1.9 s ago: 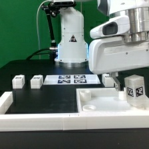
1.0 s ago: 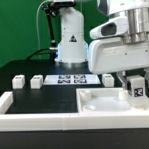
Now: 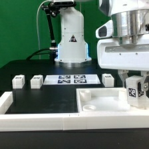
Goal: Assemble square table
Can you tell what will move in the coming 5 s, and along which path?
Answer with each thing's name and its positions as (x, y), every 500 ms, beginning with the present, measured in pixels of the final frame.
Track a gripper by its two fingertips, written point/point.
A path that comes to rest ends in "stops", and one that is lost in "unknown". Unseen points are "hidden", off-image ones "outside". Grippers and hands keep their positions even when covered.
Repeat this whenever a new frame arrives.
gripper: (130, 89)/(141, 90) (130, 89)/(140, 91) (125, 88)/outside (124, 89)/outside (126, 89)/outside (127, 89)/(148, 86) (132, 88)/(144, 86) (130, 89)/(144, 88) (129, 88)/(141, 89) (130, 88)/(139, 90) (126, 87)/(144, 91)

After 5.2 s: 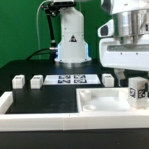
gripper: (126, 87)/outside (125, 88)/outside (122, 90)/outside (125, 90)/outside (131, 89)/(143, 88) (131, 89)/(144, 89) (131, 89)/(144, 90) (134, 88)/(144, 90) (135, 88)/(143, 90) (129, 88)/outside (128, 89)/outside

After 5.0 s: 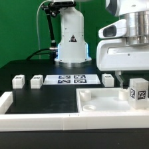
gripper: (128, 89)/outside (127, 89)/outside (126, 90)/outside (133, 89)/(145, 88) (132, 89)/(145, 89) (131, 88)/(144, 89) (133, 88)/(142, 90) (132, 87)/(142, 90) (128, 87)/outside (125, 87)/outside (124, 88)/outside

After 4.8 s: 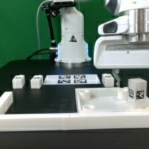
gripper: (125, 88)/outside (123, 89)/outside (130, 89)/(143, 88) (129, 89)/(142, 89) (131, 88)/(143, 89) (131, 88)/(140, 90) (133, 88)/(139, 90) (128, 87)/(148, 91) (126, 89)/outside (123, 89)/outside (123, 90)/outside

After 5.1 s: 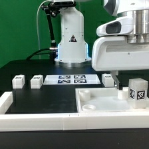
white table leg with tags: (138, 94) (135, 94) (134, 94) (131, 94) (130, 94) stops
white square tabletop: (111, 101) (110, 101) (109, 101) (107, 101) stops
gripper: (122, 90)/outside (127, 89)/(144, 89) (129, 89)/(142, 89) (123, 89)/(139, 90) (118, 82)/(145, 84) (115, 71)/(143, 72) (115, 72)/(142, 72) (113, 69)/(141, 69) (113, 68)/(141, 67) (105, 73)/(130, 73) (101, 71)/(124, 70)

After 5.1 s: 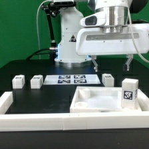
gripper: (101, 71)/(124, 70) (100, 74)/(121, 74) (99, 74)/(119, 74) (98, 75)/(117, 75) (96, 75)/(116, 74) (99, 74)/(118, 73) (97, 74)/(116, 74) (99, 72)/(118, 71) (98, 73)/(117, 72) (97, 77)/(116, 77) (97, 78)/(115, 78)

